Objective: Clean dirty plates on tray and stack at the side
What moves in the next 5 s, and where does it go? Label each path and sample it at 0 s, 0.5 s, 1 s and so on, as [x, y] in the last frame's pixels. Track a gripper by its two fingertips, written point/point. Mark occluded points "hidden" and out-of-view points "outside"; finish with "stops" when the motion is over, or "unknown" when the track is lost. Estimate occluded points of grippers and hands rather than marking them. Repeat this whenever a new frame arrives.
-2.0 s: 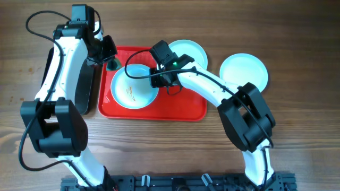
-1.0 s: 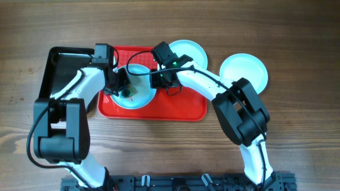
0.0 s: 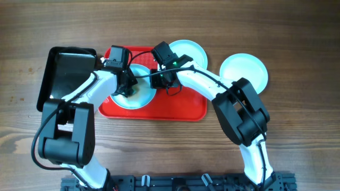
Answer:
light blue plate: [133, 86] [132, 86] [131, 86] [132, 87] [133, 87] [132, 87] [131, 87] [134, 87] [146, 75] [145, 51] [148, 61]
green and yellow sponge: [129, 89] [128, 86] [127, 83] [130, 90] [131, 94] [126, 92] [122, 89] [102, 78] [89, 78] stops
robot's left gripper: [126, 84]/[126, 84] [133, 90]/[134, 90] [128, 77]/[128, 77] [123, 94]/[123, 94] [129, 79]/[129, 78] [136, 93]/[136, 93] [120, 82]/[120, 82] [96, 66]/[96, 66] [85, 72]/[85, 72] stops
robot's right gripper: [155, 84]/[155, 84] [155, 84]/[155, 84] [155, 84]/[155, 84] [153, 84]/[154, 84] [154, 84]/[154, 84] [154, 84]/[154, 84] [154, 84]/[154, 84] [154, 86]/[154, 86] [173, 68]/[173, 68] [163, 44]/[163, 43] [163, 49]/[163, 49]

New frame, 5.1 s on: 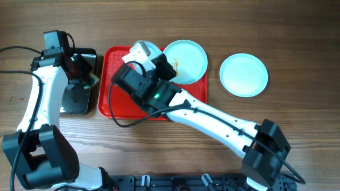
light blue plate: [148, 63] [197, 51] [254, 62] [247, 71] [244, 75] stops
light blue plate: [184, 62] [184, 62] [184, 62] [184, 62] [184, 62] [183, 63] [178, 76] [169, 90] [163, 86] [157, 79] [152, 77]
green and yellow sponge: [91, 80] [91, 80] [91, 80] [90, 79] [90, 79] [90, 79] [90, 79] [90, 79] [99, 77] [111, 75] [125, 75]
robot's left gripper: [86, 74]/[86, 74] [86, 74]/[86, 74] [86, 73]/[86, 73] [86, 72]/[86, 72] [86, 72]/[86, 72] [86, 72]/[86, 72] [86, 72]/[86, 72] [86, 72]/[86, 72] [90, 70]/[90, 70] [106, 66]/[106, 66] [130, 64]/[130, 64]
robot's right gripper: [163, 55]/[164, 55] [224, 47]/[224, 47] [279, 69]/[279, 69] [255, 72]/[266, 80] [195, 61]/[203, 64] [187, 77]/[192, 79] [171, 92]/[175, 92] [159, 84]/[163, 84] [189, 88]/[194, 89] [177, 84]/[177, 84] [173, 80]/[174, 80]

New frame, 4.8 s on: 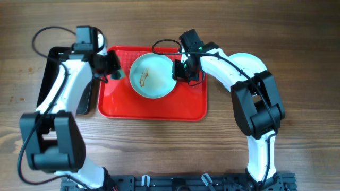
light blue plate: [153, 75] [150, 81] [151, 85] [150, 81] [148, 84] [148, 81] stops
green and yellow sponge: [117, 74] [137, 76] [140, 94] [140, 80] [141, 94] [143, 82] [142, 81] [141, 79] [145, 90] [140, 83] [125, 79]
robot's left gripper: [118, 65]/[118, 65] [140, 68]/[140, 68] [147, 95]/[147, 95] [139, 73]/[139, 73] [147, 89]/[147, 89] [145, 76]/[145, 76] [141, 86]/[141, 86] [146, 73]/[146, 73] [147, 87]/[147, 87] [144, 73]/[145, 73] [118, 74]/[118, 74]
robot's right gripper: [175, 79]/[175, 79] [172, 81]/[172, 81] [172, 81]/[172, 81] [171, 80]/[171, 80] [170, 81]/[170, 81] stops

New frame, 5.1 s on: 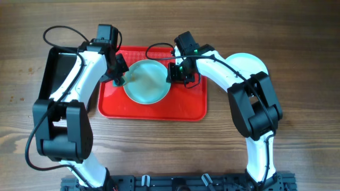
light blue plate: [147, 82] [149, 81] [165, 76] [182, 70] [183, 65] [183, 61] [186, 54] [186, 53] [199, 57] [235, 63] [246, 72]
green and yellow sponge: [121, 79] [113, 74] [115, 75] [117, 76] stops
robot's left gripper: [118, 73]/[118, 73] [112, 67]/[112, 67] [112, 67]/[113, 67] [116, 69]/[116, 69] [119, 69]/[119, 69] stops
robot's right gripper: [167, 81]/[173, 81] [170, 83]/[171, 83] [178, 80]/[178, 80] [204, 69]/[204, 69] [202, 66]/[202, 66] [205, 59]/[205, 59] [207, 57]/[207, 57] [207, 52]/[208, 52] [216, 59]/[216, 59] [272, 71]/[272, 71] [255, 78]/[265, 84]

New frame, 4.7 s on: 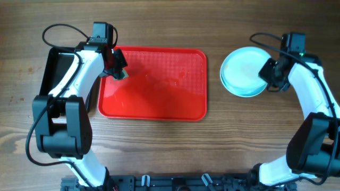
green and yellow sponge: [120, 74] [119, 77] [103, 81] [81, 82] [76, 81] [74, 83] stops
robot's left gripper: [119, 67]/[119, 67] [119, 71]/[119, 71] [104, 74]/[104, 74] [80, 74]/[80, 74] [73, 69]/[74, 69] [62, 81]/[84, 69] [64, 68]/[89, 56] [91, 62]/[116, 57] [89, 59]/[116, 55] stops
robot's right gripper: [268, 80]/[268, 80] [238, 63]/[249, 67] [181, 64]/[195, 64] [180, 69]/[193, 69] [180, 69]/[194, 69] [180, 69]/[194, 69] [179, 67]/[193, 67] [209, 44]/[230, 45] [227, 44]/[251, 48] [225, 44]/[254, 48] [225, 44]/[254, 48]

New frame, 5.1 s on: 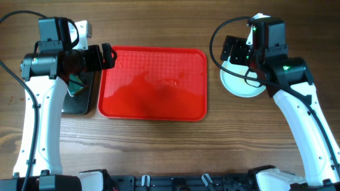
robot's left gripper: [89, 59]/[116, 55] [89, 59]/[116, 55] [89, 59]/[116, 55] [89, 59]/[116, 55] [89, 59]/[116, 55] [89, 59]/[116, 55] [89, 59]/[116, 55] [89, 59]/[116, 55] [99, 80]/[125, 78] [89, 111]/[118, 111] [82, 99]/[113, 100]
robot's right gripper: [225, 44]/[254, 48] [226, 44]/[255, 48] [226, 40]/[255, 45] [239, 32]/[272, 30] [249, 79]/[282, 75] [238, 98]/[268, 93] [236, 100]/[265, 94] stops

